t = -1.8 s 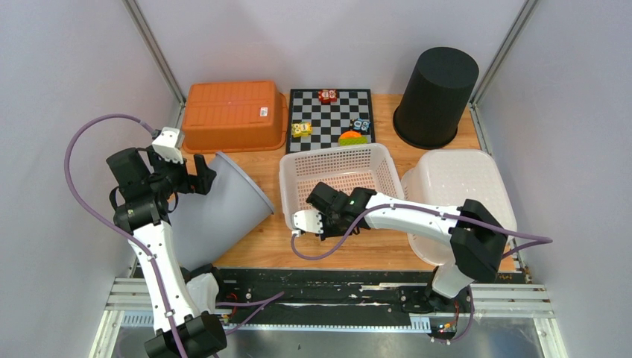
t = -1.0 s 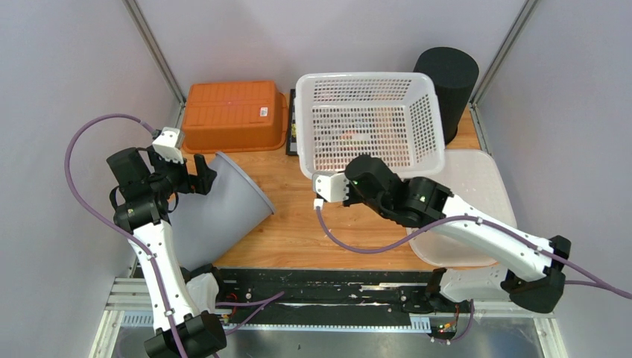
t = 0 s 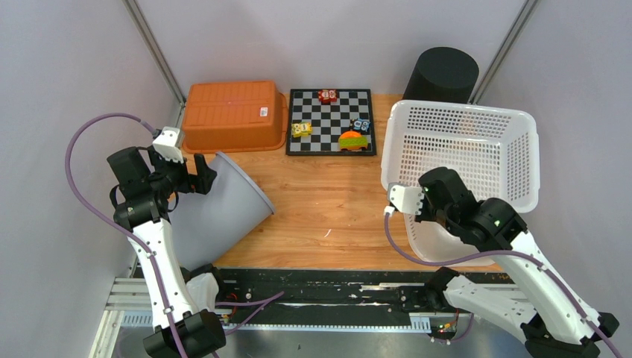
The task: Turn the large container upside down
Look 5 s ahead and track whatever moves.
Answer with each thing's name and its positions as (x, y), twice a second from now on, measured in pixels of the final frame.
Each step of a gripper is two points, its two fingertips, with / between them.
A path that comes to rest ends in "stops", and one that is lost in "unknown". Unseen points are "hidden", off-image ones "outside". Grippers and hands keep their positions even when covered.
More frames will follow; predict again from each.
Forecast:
white perforated basket: (458, 158) (470, 170) stops
large grey bin: (215, 213) (215, 213) (215, 213) (215, 213) (215, 213) (215, 213) (215, 213) (215, 213) (213, 211) (217, 211) (256, 199)
robot's right gripper: (441, 196)/(442, 193) (454, 207)/(455, 204) (453, 210)/(454, 204) (454, 215)/(462, 184) (413, 182)/(429, 147) (301, 189)/(308, 157) (247, 189)/(259, 171) (238, 184)/(248, 171) (241, 182)/(244, 178) (252, 184)/(253, 183) (296, 168)/(297, 167)

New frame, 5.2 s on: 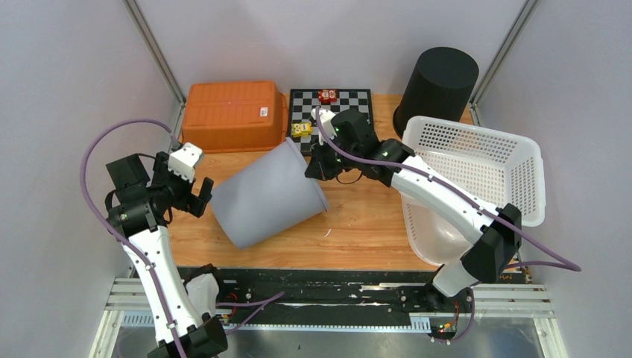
large grey bin: (270, 194) (274, 192) (279, 188) (278, 188) (278, 186) (278, 185) (279, 185) (280, 184) (281, 181) (281, 179) (275, 177)
robot's left gripper: (182, 177)/(211, 194) (185, 192)/(211, 209) (207, 186)/(226, 200) (219, 189)/(233, 201) (225, 191)/(235, 201) (223, 190)/(236, 202) (224, 190)/(236, 202) (224, 190)/(238, 202) (226, 191)/(239, 202) (229, 185)/(240, 199) (224, 169)/(240, 185)
robot's right gripper: (307, 172)/(308, 172) (313, 170)/(314, 170) (318, 166)/(319, 166) (318, 166)/(319, 165) (316, 165)/(317, 165) (310, 162)/(317, 160) (306, 148)/(316, 144) (309, 147)/(315, 145) (310, 147)/(313, 146) (314, 144)/(317, 144) (315, 149)/(317, 149)

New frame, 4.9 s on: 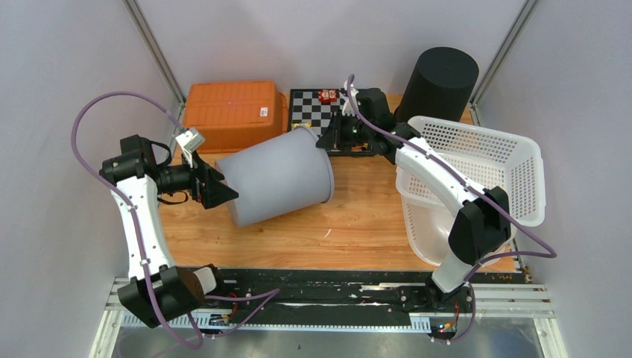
large grey bin: (278, 177) (266, 176) (255, 175) (248, 176) (243, 179) (239, 182) (237, 184) (239, 184) (241, 185) stops
robot's left gripper: (226, 176)/(239, 192) (221, 153)/(240, 168) (220, 143)/(239, 157) (212, 138)/(235, 151) (202, 136)/(229, 147) (198, 137)/(226, 146) (201, 143)/(228, 152) (204, 146)/(230, 156) (206, 147)/(231, 157) (207, 149)/(232, 159) (205, 143)/(231, 157)
robot's right gripper: (316, 145)/(318, 145) (314, 160)/(316, 161) (309, 163)/(310, 164) (306, 175)/(308, 175) (301, 186)/(302, 186) (294, 189)/(296, 189) (292, 192)/(293, 192) (292, 195)/(293, 195) (292, 198)/(293, 198) (290, 197)/(290, 197) (285, 185)/(287, 185)

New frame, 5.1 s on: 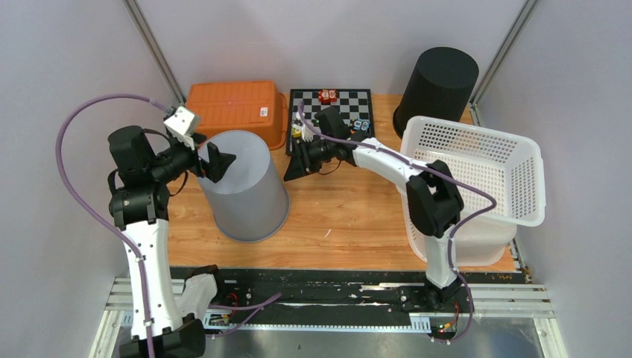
large grey bin: (245, 186) (242, 185) (229, 182) (210, 177) (201, 172) (195, 168) stops
robot's left gripper: (209, 137)/(236, 155) (251, 145)/(272, 171) (239, 155)/(262, 180) (206, 153)/(234, 174) (193, 149)/(222, 167) (188, 143)/(217, 161) (195, 145)/(224, 165) (211, 153)/(238, 178) (223, 161)/(248, 187) stops
robot's right gripper: (284, 180)/(289, 179) (319, 159)/(327, 144) (338, 171)/(344, 150) (338, 176)/(344, 156) (338, 176)/(343, 156) (339, 177)/(344, 157) (361, 175)/(371, 147) (418, 213)/(431, 182) (422, 217)/(433, 188) (417, 209)/(424, 187) (419, 202)/(421, 195)

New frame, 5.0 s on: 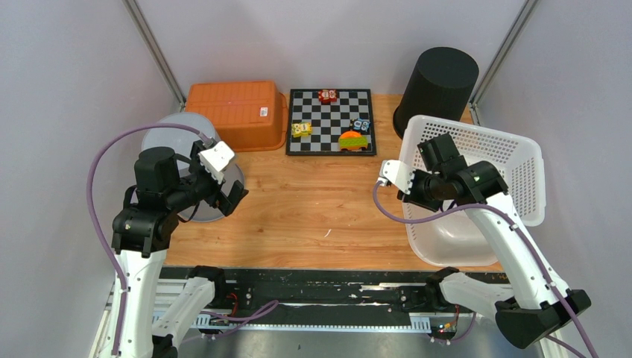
white perforated basket: (469, 172) (470, 152) (470, 133) (397, 138) (343, 186) (327, 206) (320, 217) (322, 223) (330, 226) (338, 215) (339, 211)
robot's left gripper: (224, 164)/(249, 189) (225, 164)/(249, 189) (225, 162)/(249, 188) (223, 156)/(248, 183) (227, 151)/(250, 185) (233, 147)/(253, 185) (266, 148)/(272, 187) (280, 170)/(280, 192) (281, 196)/(281, 196) (280, 194)/(280, 194) (277, 191)/(277, 191)
robot's right gripper: (419, 202)/(421, 194) (424, 195)/(425, 191) (434, 165)/(435, 161) (391, 164)/(392, 159) (346, 192)/(345, 188) (324, 207)/(323, 204) (316, 212)/(314, 210) (314, 219)/(313, 217) (316, 221)/(315, 218) (318, 219)/(311, 205) (329, 210)/(324, 183)

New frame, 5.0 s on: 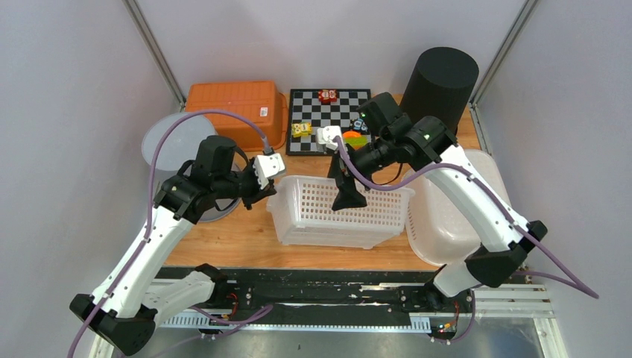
white perforated basket: (339, 211) (333, 205) (331, 202) (329, 200) (327, 199) (325, 197) (323, 197) stops
robot's left gripper: (276, 191)/(277, 191) (270, 189)/(270, 189) (267, 187)/(267, 188) stops
robot's right gripper: (332, 208)/(328, 180) (360, 194)/(363, 160) (389, 180)/(400, 152) (399, 182)/(409, 158) (390, 188)/(394, 172) (385, 185)/(386, 180) (382, 186)/(382, 186) (381, 186)/(382, 186) stops

